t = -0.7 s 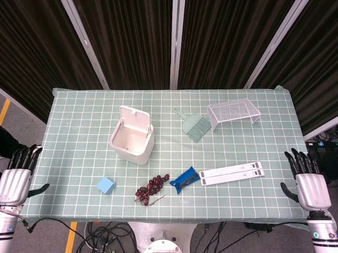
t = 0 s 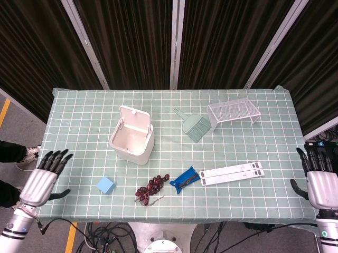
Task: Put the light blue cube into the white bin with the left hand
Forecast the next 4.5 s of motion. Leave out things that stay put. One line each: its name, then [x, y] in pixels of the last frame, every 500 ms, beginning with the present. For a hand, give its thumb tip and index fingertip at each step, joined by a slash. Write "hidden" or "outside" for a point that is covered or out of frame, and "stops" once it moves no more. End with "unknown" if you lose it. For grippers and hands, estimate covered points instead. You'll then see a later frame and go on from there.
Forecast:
light blue cube: [106, 186] [106, 186] [107, 186] [107, 187] [106, 186] [91, 167] [91, 140] [124, 134] [132, 138] [130, 147]
left robot hand: [70, 190]/[72, 154] [97, 197]/[112, 166] [104, 198]/[119, 172] [106, 197]/[118, 178] [107, 195]/[113, 181] [94, 177]/[98, 162] [96, 150]/[96, 133] [127, 143]/[131, 125] [136, 142]/[145, 113] [107, 141]/[112, 109]
right robot hand: [292, 180]/[297, 149] [298, 177]/[306, 145] [301, 176]/[310, 144] [304, 175]/[314, 144] [304, 176]/[314, 144] [302, 176]/[312, 144] [297, 176]/[305, 145] [295, 177]/[303, 147] stops

